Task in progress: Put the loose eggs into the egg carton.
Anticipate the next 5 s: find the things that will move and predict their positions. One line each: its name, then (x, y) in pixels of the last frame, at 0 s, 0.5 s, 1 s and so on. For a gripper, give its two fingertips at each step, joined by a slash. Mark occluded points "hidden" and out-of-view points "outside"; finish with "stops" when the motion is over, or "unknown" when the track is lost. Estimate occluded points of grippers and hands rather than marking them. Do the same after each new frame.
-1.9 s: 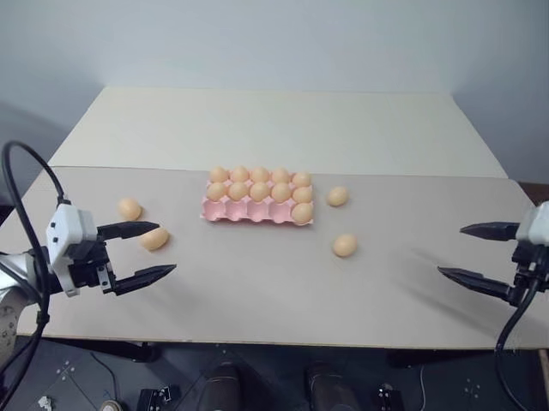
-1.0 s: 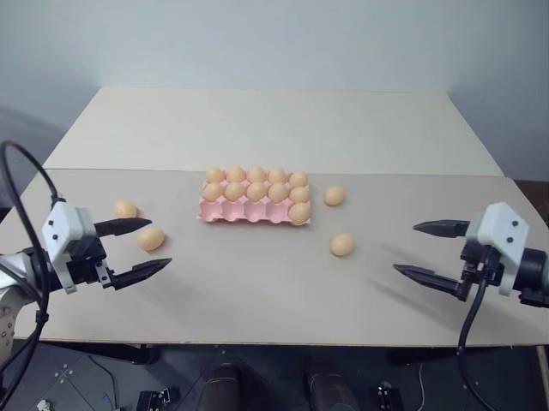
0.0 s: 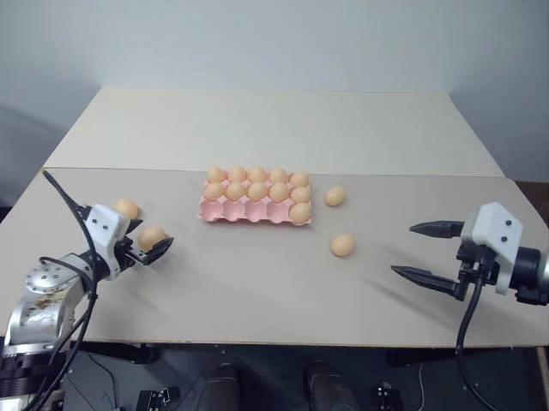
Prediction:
brown egg: (152, 239) (154, 240) (166, 220) (204, 199) (216, 207) stops
brown egg: (126, 210) (126, 210) (131, 209) (131, 207) (134, 206) (129, 209) (129, 209) (128, 209) (126, 210) (127, 209) (139, 202)
left gripper: (143, 220)/(174, 237) (149, 229)/(173, 241) (163, 210)/(187, 221) (201, 188)/(222, 201) (203, 183)/(228, 202) (145, 187)/(176, 206) (71, 209)/(114, 216) (65, 208)/(110, 211) (96, 201)/(136, 202) (109, 203)/(146, 205) (128, 196)/(151, 198)
right gripper: (409, 229)/(390, 266) (417, 229)/(396, 267) (419, 227)/(397, 264) (425, 230)/(401, 267) (428, 229)/(402, 265) (426, 227)/(401, 262) (416, 220)/(395, 256) (414, 222)/(394, 257) (420, 222)/(399, 257) (426, 223)/(403, 259) (427, 224)/(404, 259)

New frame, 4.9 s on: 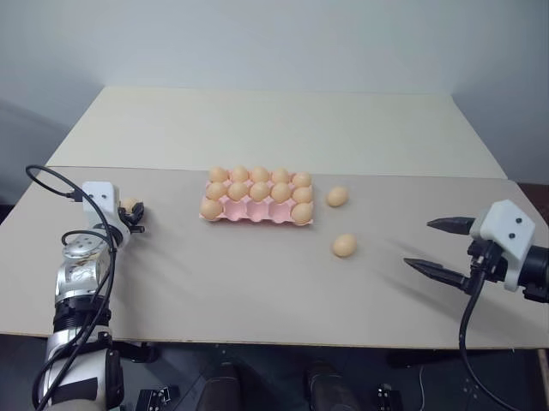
brown egg: (130, 208) (176, 180) (211, 176) (229, 193) (235, 205) (234, 205) (231, 205) (231, 205) (231, 205) (228, 206) (225, 206)
brown egg: (345, 245) (349, 247) (347, 246) (345, 246) (345, 245) (346, 246) (343, 245) (343, 245) (342, 245) (336, 233) (310, 213)
left gripper: (118, 202)/(142, 203) (167, 172)/(189, 177) (205, 167)/(224, 176) (221, 174)/(241, 188) (206, 176)/(226, 198) (166, 193)/(178, 231) (172, 201)/(182, 241) (179, 207)/(188, 248) (186, 212)/(195, 254) (186, 216)/(195, 257) (181, 221)/(191, 261)
right gripper: (426, 223)/(403, 259) (431, 228)/(406, 263) (438, 236)/(409, 270) (442, 239)/(411, 272) (442, 237)/(411, 270) (438, 234)/(410, 266) (415, 229)/(391, 262) (386, 230)/(366, 259) (357, 231)/(341, 256) (341, 220)/(325, 243) (316, 200)/(299, 223)

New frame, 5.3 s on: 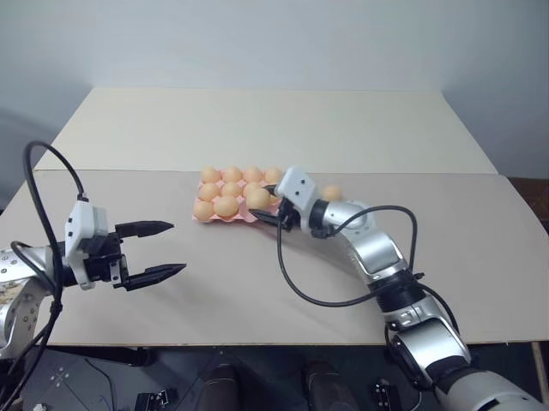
brown egg: (258, 199) (248, 209) (253, 207) (246, 208) stops
brown egg: (331, 195) (329, 194) (335, 195) (327, 193) (327, 193) (328, 193) (328, 190) (319, 185) (275, 204) (270, 209) (270, 210)
left gripper: (174, 225)/(186, 265) (170, 230)/(184, 270) (185, 213)/(201, 253) (204, 208)/(217, 248) (207, 208)/(219, 248) (208, 210)/(220, 249) (207, 211)/(219, 250) (201, 215)/(213, 254) (192, 223)/(206, 260) (190, 224)/(204, 261) (153, 223)/(172, 259)
right gripper: (262, 187)/(248, 210) (250, 186)/(233, 218) (317, 173)/(298, 200) (370, 184)/(347, 211) (356, 179)/(334, 203) (331, 175)/(310, 195) (332, 179)/(314, 197) (322, 173)/(305, 193) (275, 191)/(262, 213) (277, 183)/(260, 214) (358, 215)/(345, 253)

